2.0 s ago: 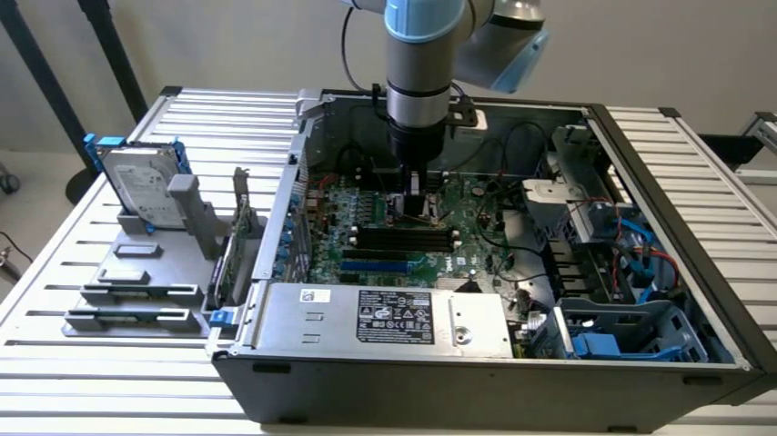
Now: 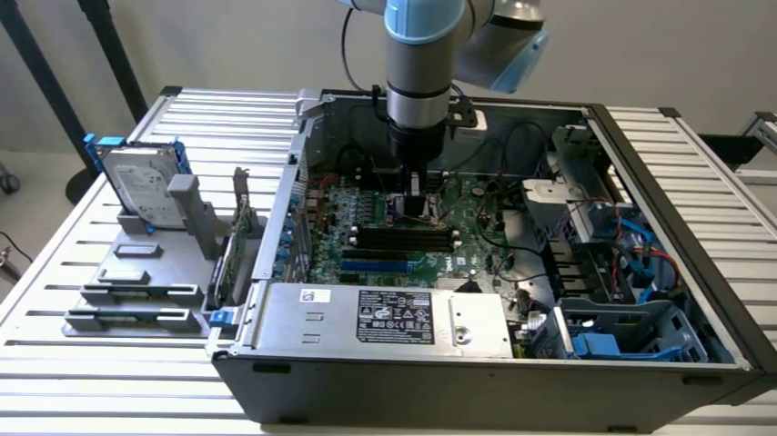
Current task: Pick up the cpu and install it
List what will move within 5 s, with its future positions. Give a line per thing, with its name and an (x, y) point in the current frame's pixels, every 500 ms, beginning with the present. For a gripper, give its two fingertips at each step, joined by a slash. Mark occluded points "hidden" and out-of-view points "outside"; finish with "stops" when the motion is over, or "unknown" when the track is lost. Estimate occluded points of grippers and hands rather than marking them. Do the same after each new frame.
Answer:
gripper: (411, 220)/(410, 199) (411, 220)/(410, 199) (411, 221)/(410, 199) (411, 221)/(410, 198) (411, 223)/(410, 195) (412, 220)/(411, 192) (411, 216)/(410, 189) (405, 211)/(405, 191) (394, 204)/(394, 195) (387, 199)/(387, 198) (387, 198)/(387, 198)

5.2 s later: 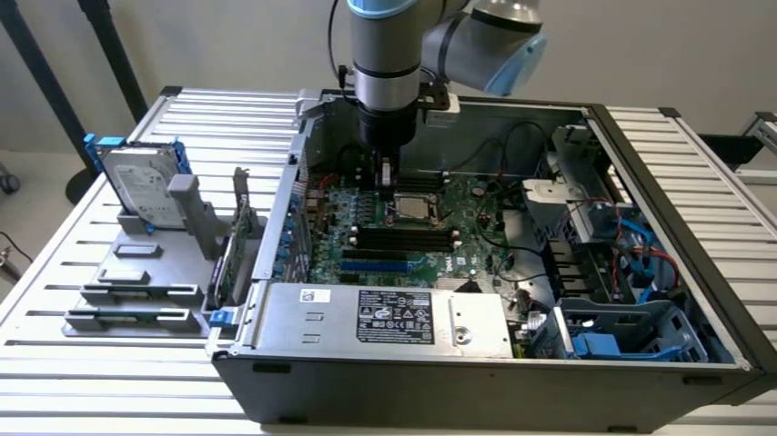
gripper: (387, 198)/(387, 198) (387, 198)/(387, 198) (388, 198)/(388, 198) (401, 198)/(401, 198) (417, 192)/(417, 192) (434, 183)/(434, 183) (450, 180)/(450, 179) (466, 181)/(466, 180) (481, 182)/(481, 181) (486, 185)/(486, 185) (484, 189)/(484, 189)

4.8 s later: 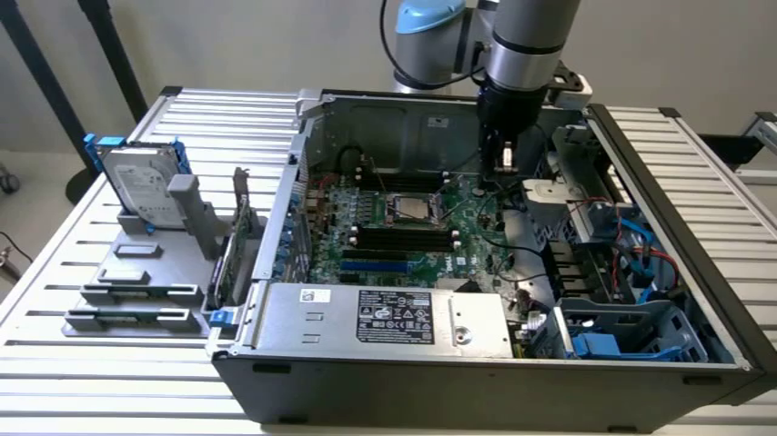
metal socket load plate: (439, 194) (439, 194) (439, 194) (439, 194) (439, 194) (438, 193) (424, 196) (417, 201) (413, 207) stops
gripper: (485, 188)/(485, 187) (482, 191)/(482, 191) (480, 191)/(480, 190) (473, 190)/(473, 189) (465, 189)/(465, 189) (455, 188)/(455, 188) (441, 187)/(441, 187) (429, 186)/(429, 185) (416, 185)/(416, 185) (407, 187)/(407, 187) (401, 190)/(401, 190)

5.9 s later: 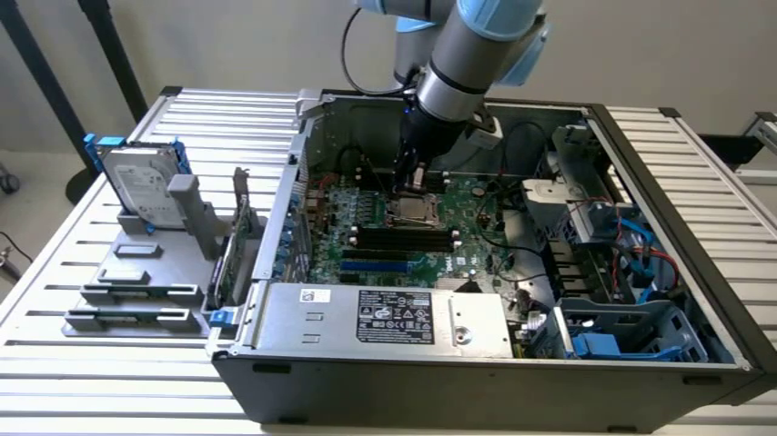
gripper: (392, 198)/(392, 198) (390, 203)/(390, 203) (388, 207)/(388, 207) (387, 207)/(387, 207) (386, 200)/(386, 200) (375, 198)/(375, 197) (374, 198)/(374, 197) (374, 198)/(374, 197) (374, 198)/(374, 197) (374, 198)/(374, 197) (367, 195)/(367, 195)

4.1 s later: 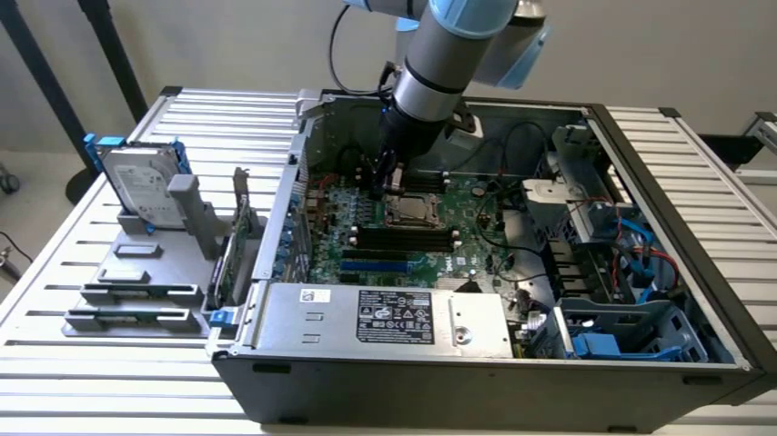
gripper: (374, 198)/(374, 197) (374, 198)/(374, 197) (365, 194)/(365, 193) (360, 186)/(360, 185) (359, 181)/(359, 181) (361, 179)/(361, 179) (363, 179)/(363, 178) (365, 179)/(365, 179) (364, 178)/(364, 177) (360, 174)/(360, 174) (357, 170)/(357, 170)

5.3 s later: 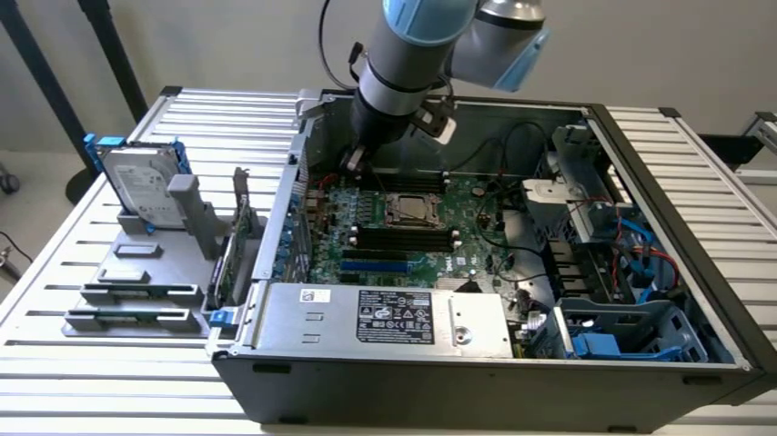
thin metal socket lever: (379, 178) (379, 178) (379, 178) (382, 177) (384, 176) (386, 176) (391, 177) (397, 179) (402, 180) stops
gripper: (357, 169)/(357, 169) (360, 168)/(360, 168) (363, 167)/(363, 167) (366, 165)/(366, 165) (369, 163)/(370, 163) (374, 163)/(374, 162) (381, 164)/(382, 163) (388, 165)/(388, 165) (393, 170)/(393, 170) (393, 175)/(393, 175) (392, 179)/(393, 179)

